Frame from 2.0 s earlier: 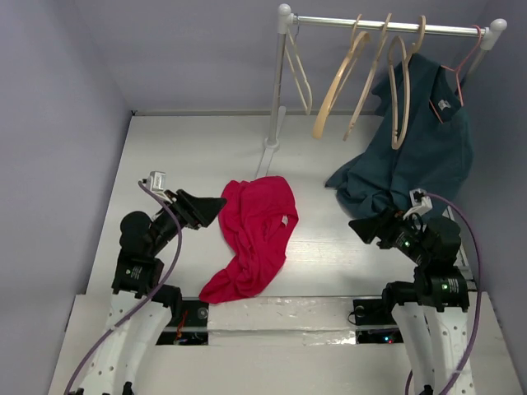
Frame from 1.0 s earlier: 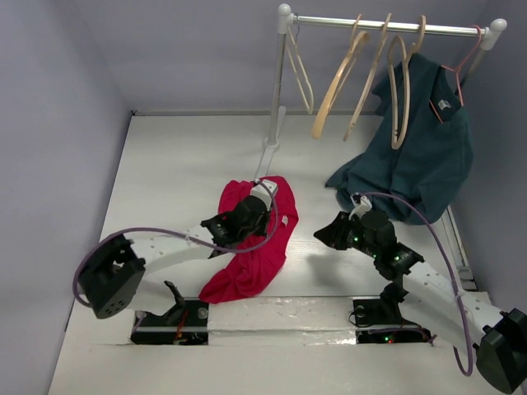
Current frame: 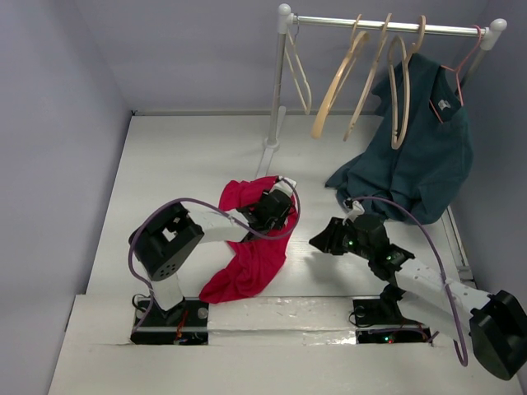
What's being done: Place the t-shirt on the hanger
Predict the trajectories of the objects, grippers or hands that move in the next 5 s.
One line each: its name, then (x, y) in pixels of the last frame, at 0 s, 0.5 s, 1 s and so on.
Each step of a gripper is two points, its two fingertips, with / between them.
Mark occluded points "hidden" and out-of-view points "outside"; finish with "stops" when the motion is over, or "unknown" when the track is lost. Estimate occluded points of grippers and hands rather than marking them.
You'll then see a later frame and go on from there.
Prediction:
robot's left gripper: (269, 210)/(278, 215) (269, 204)/(275, 206) (267, 201)/(277, 205) (268, 202)/(269, 202) (265, 193)/(266, 193) (258, 211)/(263, 212) (264, 210)/(265, 210) (267, 198)/(268, 198) (272, 208)/(273, 208) stops
robot's right gripper: (308, 242)/(313, 242) (304, 245)/(311, 245) (299, 237)/(305, 237) (290, 227)/(298, 227) (286, 221)/(295, 221) (291, 214)/(298, 214) (291, 214)/(298, 214) (289, 214)/(300, 212) (274, 208)/(285, 204) (269, 211)/(284, 204) (278, 208)/(286, 205)

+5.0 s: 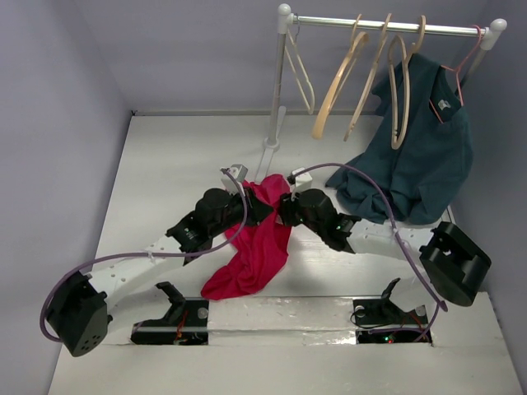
beige plastic hanger: (403, 84) (402, 83) (403, 84) (402, 83) (403, 84) (402, 83) (402, 83) (400, 81) (401, 98) (382, 160) (325, 223)
robot's left gripper: (271, 208)/(272, 208) (261, 208)/(274, 210) (272, 205)/(277, 206) (272, 199)/(273, 199) (278, 202)/(279, 202) (280, 205)/(281, 205) (283, 208)/(284, 209) (282, 209)/(283, 209) (282, 208)/(283, 209) (281, 207)/(281, 207) (268, 185)/(269, 185)
robot's right gripper: (278, 208)/(286, 205) (285, 202)/(285, 202) (285, 207)/(285, 207) (285, 212)/(304, 204) (304, 163)/(304, 163) (393, 73)/(420, 78) (403, 90)/(412, 91) (403, 94)/(403, 94) (416, 92)/(416, 92) (381, 186)/(381, 186) (342, 237)/(342, 237)

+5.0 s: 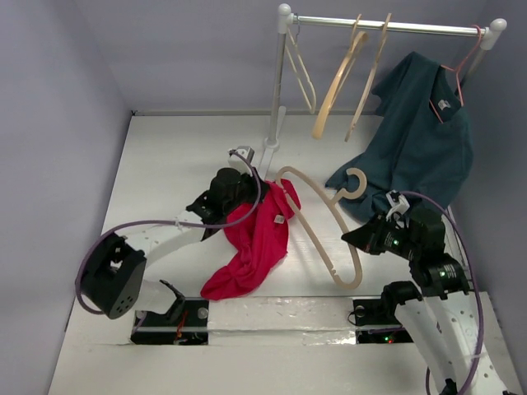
red t-shirt: (255, 235) (254, 228) (254, 224) (254, 223) (254, 224) (253, 224) (247, 219) (237, 186) (211, 160) (224, 169) (233, 172)
beige plastic hanger: (324, 223) (329, 226) (323, 237) (325, 236) (324, 233) (308, 227) (286, 217) (248, 175) (210, 152) (230, 155) (244, 156)
robot's left gripper: (268, 185)/(269, 185) (273, 171)/(274, 171) (274, 165)/(275, 165) (270, 165)/(271, 165) (269, 171)/(270, 171) (275, 180)/(276, 180) (261, 173)/(262, 173) (233, 152)/(234, 152) (235, 139)/(236, 139) (218, 139)/(238, 138) (238, 140)/(259, 134)
robot's right gripper: (342, 237)/(342, 237) (346, 241)/(346, 241) (346, 251)/(346, 251) (347, 250)/(347, 250) (347, 244)/(347, 244) (317, 248)/(317, 248) (302, 235)/(302, 235) (265, 199)/(265, 199) (240, 179)/(240, 179) (259, 185)/(259, 185) (264, 192)/(264, 192)

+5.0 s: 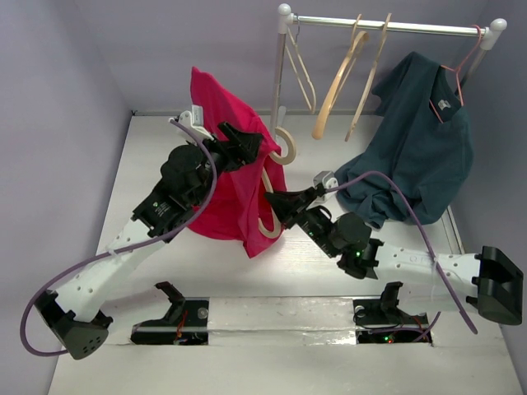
red t-shirt: (233, 172) (231, 179) (227, 183) (221, 183) (223, 183) (223, 183) (223, 178) (224, 174) (229, 196) (235, 207) (236, 208)
beige plastic hanger: (244, 156) (239, 166) (229, 170) (222, 171) (224, 172) (225, 172) (226, 165) (229, 163) (233, 189) (237, 201) (239, 202)
robot's left gripper: (238, 140)/(259, 134) (243, 143)/(259, 136) (236, 146)/(239, 144) (229, 149)/(232, 147) (233, 150)/(235, 148) (233, 149)/(235, 148) (234, 139)/(236, 137) (232, 127)/(235, 125) (237, 162)/(239, 161) (241, 174)/(243, 173) (244, 176)/(245, 175)
robot's right gripper: (264, 192)/(264, 192) (257, 200)/(257, 200) (251, 202)/(251, 202) (272, 216)/(278, 212) (262, 233)/(275, 223) (257, 223)/(266, 218) (271, 228)/(271, 228) (279, 247)/(279, 247) (260, 249)/(265, 246) (256, 235)/(278, 219) (246, 199)/(253, 194)

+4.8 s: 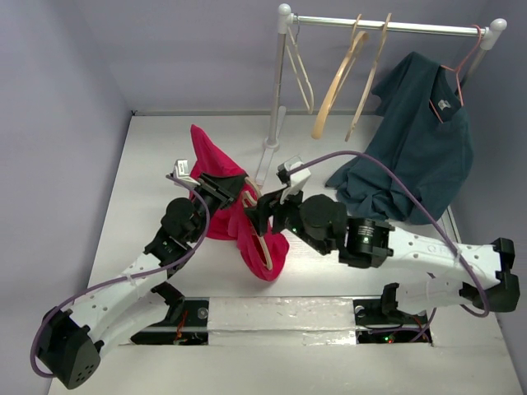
red t-shirt: (236, 207) (237, 209) (236, 208) (236, 210) (235, 212) (232, 214) (236, 215) (244, 222) (252, 216) (258, 220) (258, 224)
beige plastic hanger: (238, 202) (240, 203) (247, 200) (251, 202) (251, 206) (249, 211) (257, 218) (265, 217) (279, 199) (280, 195) (277, 195)
robot's left gripper: (243, 175)/(245, 174) (242, 179)/(245, 177) (227, 172)/(236, 168) (213, 157)/(226, 150) (226, 147)/(228, 146) (214, 136)/(215, 135) (194, 108)/(195, 108) (178, 101)/(179, 100) (166, 107)/(167, 106) (223, 146)/(230, 145) (259, 173)/(267, 170)
robot's right gripper: (244, 207)/(263, 195) (252, 197)/(252, 197) (259, 197)/(259, 197) (261, 202)/(261, 202) (259, 205)/(259, 205) (260, 209)/(260, 209) (265, 226)/(265, 226) (302, 186)/(302, 186) (293, 202)/(293, 202) (289, 193)/(289, 193) (286, 194)/(286, 194)

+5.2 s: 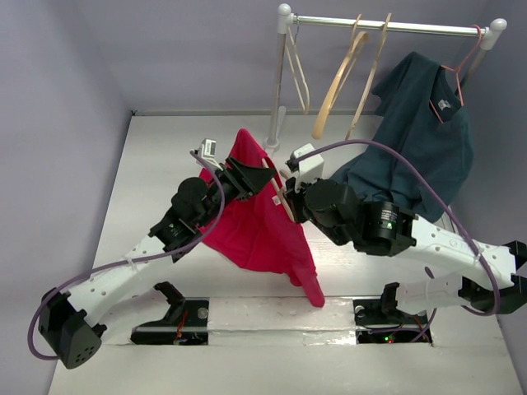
red t-shirt: (257, 221) (255, 220) (254, 216) (255, 216) (264, 222) (287, 228) (314, 210) (350, 190) (370, 150) (374, 146) (374, 144)
beige plastic hanger: (278, 191) (271, 187) (273, 185) (277, 185) (295, 193) (335, 203) (380, 172) (404, 128) (422, 84) (425, 82) (421, 81)
robot's left gripper: (267, 172)/(274, 170) (274, 177)/(277, 175) (275, 179)/(277, 178) (278, 174)/(279, 172) (289, 179)/(292, 176) (258, 171)/(273, 172) (213, 184)/(235, 193) (200, 199)/(225, 211) stops
robot's right gripper: (285, 191)/(285, 191) (279, 186)/(279, 186) (277, 209)/(298, 199) (284, 233)/(303, 223) (305, 233)/(305, 233) (336, 243)/(336, 243) (379, 194)/(380, 194) (407, 137)/(408, 137) (419, 107)/(419, 107) (424, 94)/(425, 94) (419, 94)/(420, 94)

